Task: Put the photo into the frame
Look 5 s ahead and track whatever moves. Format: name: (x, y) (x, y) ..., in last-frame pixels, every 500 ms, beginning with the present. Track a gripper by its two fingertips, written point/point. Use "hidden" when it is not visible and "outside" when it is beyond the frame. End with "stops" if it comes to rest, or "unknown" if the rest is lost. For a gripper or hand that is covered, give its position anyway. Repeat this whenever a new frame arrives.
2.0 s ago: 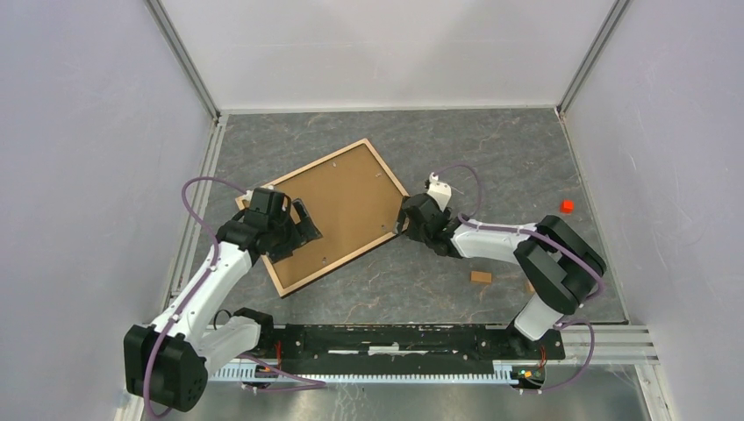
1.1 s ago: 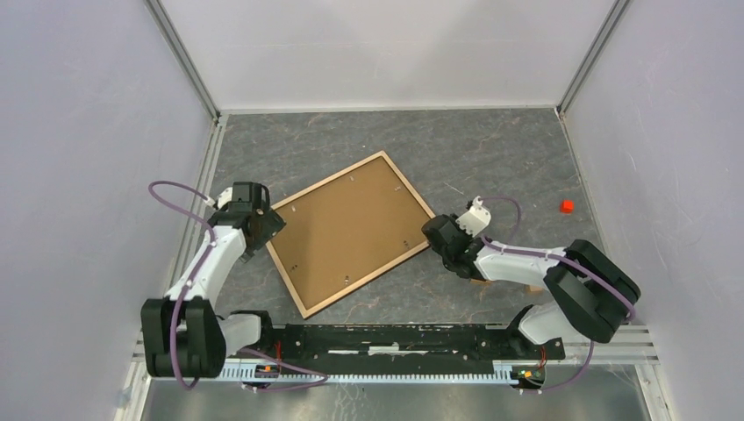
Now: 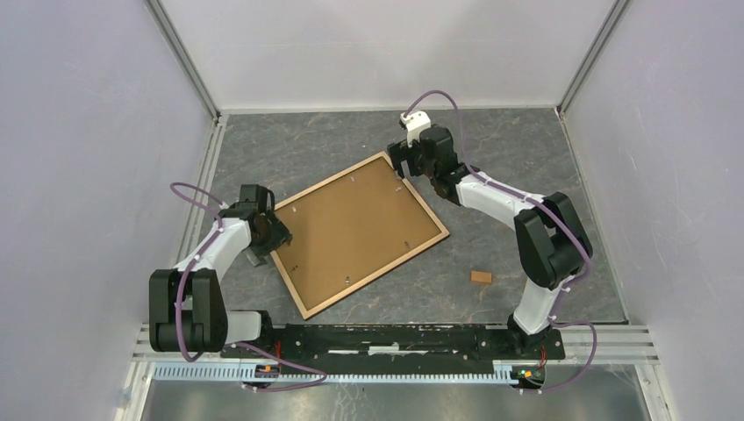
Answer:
robot's left gripper: (265, 261)/(286, 244) (275, 257)/(281, 252) (277, 252)/(280, 250) (277, 252)/(280, 250) (277, 252)/(280, 250) (277, 252)/(280, 250) (277, 252)/(280, 250) (277, 252)/(280, 250) (269, 254)/(285, 245) (276, 248)/(289, 239) (282, 188)/(295, 178)
robot's right gripper: (394, 163)/(422, 150) (395, 179)/(421, 167) (401, 182)/(425, 176) (400, 181)/(422, 177) (400, 186)/(417, 182) (407, 184)/(416, 182) (410, 184)/(415, 182) (407, 185)/(417, 180) (408, 193)/(429, 184) (410, 199)/(427, 198) (405, 238)/(422, 239)

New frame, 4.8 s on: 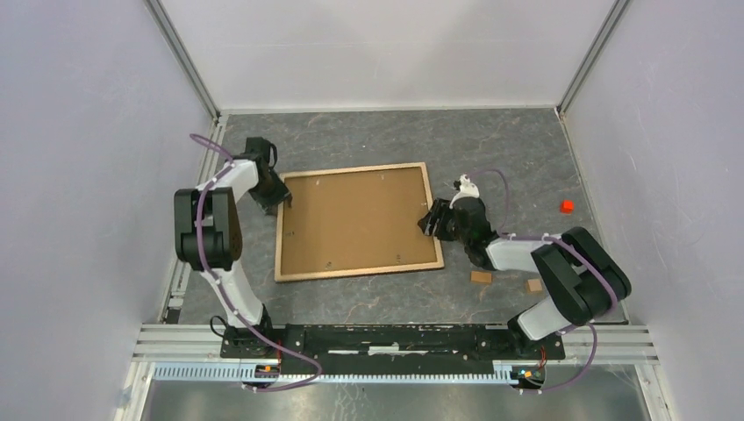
robot's left gripper: (280, 214)/(292, 206) (284, 175)/(310, 162) (299, 260)/(330, 247) (317, 272)/(336, 256) (317, 261)/(324, 254) (314, 254)/(316, 252) (313, 254)/(315, 252) (310, 255)/(312, 252) stops
robot's right gripper: (417, 223)/(434, 225) (400, 245)/(426, 236) (385, 168)/(413, 154) (388, 180)/(410, 171) (402, 195)/(417, 192) (402, 199)/(421, 195) (405, 199)/(419, 195) (405, 202)/(416, 197) stops

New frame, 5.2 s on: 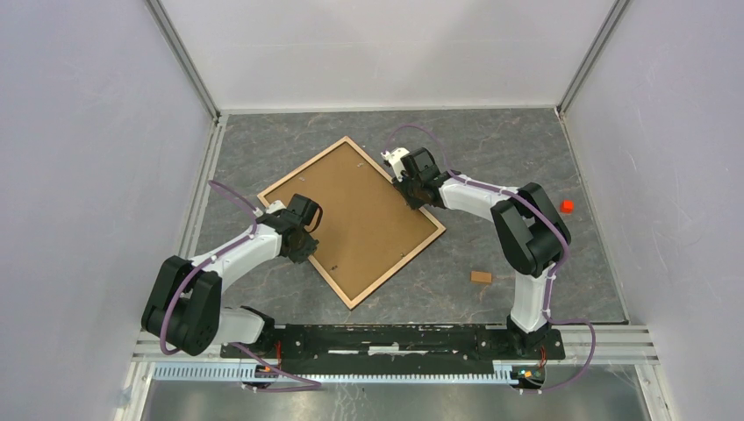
wooden picture frame: (351, 217) (352, 220) (359, 227) (363, 230) (363, 230) (363, 230) (363, 230) (363, 230) (365, 229) (358, 215) (352, 210)
robot's left gripper: (306, 255)/(309, 253) (304, 251)/(307, 250) (307, 254)/(310, 253) (308, 253)/(311, 252) (308, 253)/(311, 252) (308, 252)/(311, 252) (308, 252)/(311, 252) (308, 252)/(311, 252) (308, 248)/(311, 247) (301, 214)/(304, 214) (278, 208)/(309, 196)
robot's right gripper: (408, 203)/(413, 199) (407, 217)/(422, 206) (395, 207)/(418, 194) (394, 194)/(411, 188) (394, 182)/(408, 177) (390, 175)/(403, 171) (393, 172)/(401, 170) (397, 173)/(400, 172) (397, 178)/(407, 176) (401, 209)/(416, 210) (408, 194)/(433, 195)

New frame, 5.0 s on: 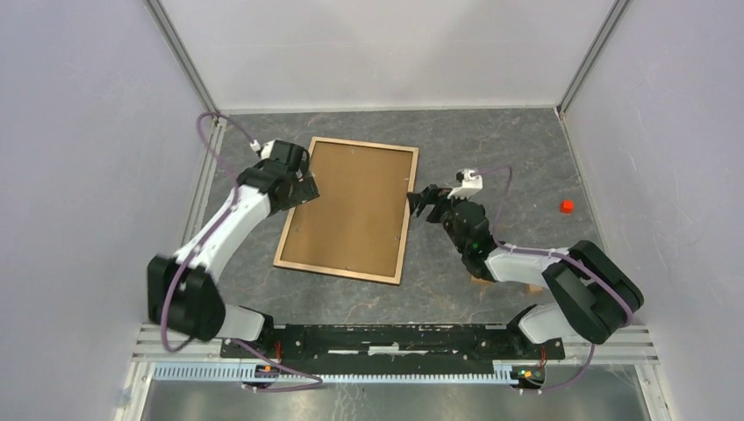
wooden picture frame: (351, 209) (357, 211) (366, 213) (376, 216) (373, 224) stops
robot's left gripper: (278, 208)/(309, 196) (314, 284)/(333, 260) (329, 271)/(332, 264) (316, 253)/(322, 250) (288, 243)/(293, 242) stops
robot's right gripper: (409, 193)/(435, 193) (399, 168)/(428, 162) (406, 174)/(435, 167) (413, 177)/(442, 171) (417, 182)/(445, 179) (419, 189)/(445, 190) (423, 191)/(442, 191) (430, 191)/(438, 191) (427, 192)/(438, 191) (422, 194)/(441, 192) (420, 192)/(439, 190)

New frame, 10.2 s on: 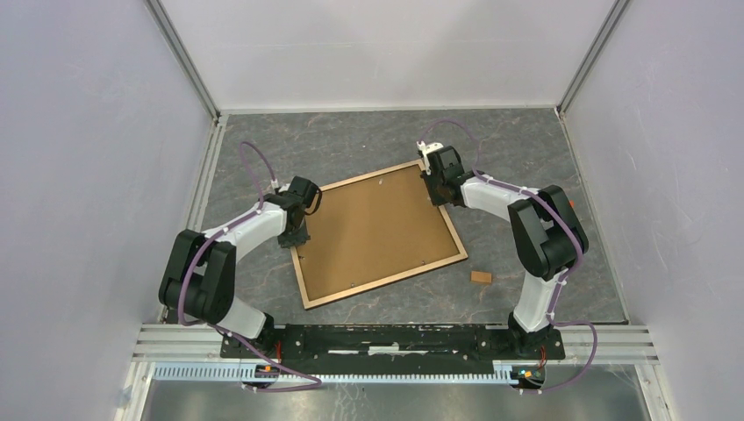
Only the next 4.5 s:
robot's left gripper: (291, 245)/(295, 244) (292, 238)/(296, 238) (290, 225)/(298, 224) (312, 200)/(339, 192) (353, 267)/(380, 264) (363, 296)/(384, 278) (367, 285)/(379, 264) (359, 273)/(362, 265) (312, 257)/(319, 253) (309, 222)/(309, 222)
robot's right gripper: (434, 199)/(439, 197) (433, 197)/(439, 195) (423, 199)/(441, 196) (432, 196)/(457, 196) (441, 206)/(467, 207) (437, 201)/(463, 200) (437, 198)/(463, 196) (440, 197)/(467, 195) (439, 198)/(466, 196) (421, 203)/(442, 197)

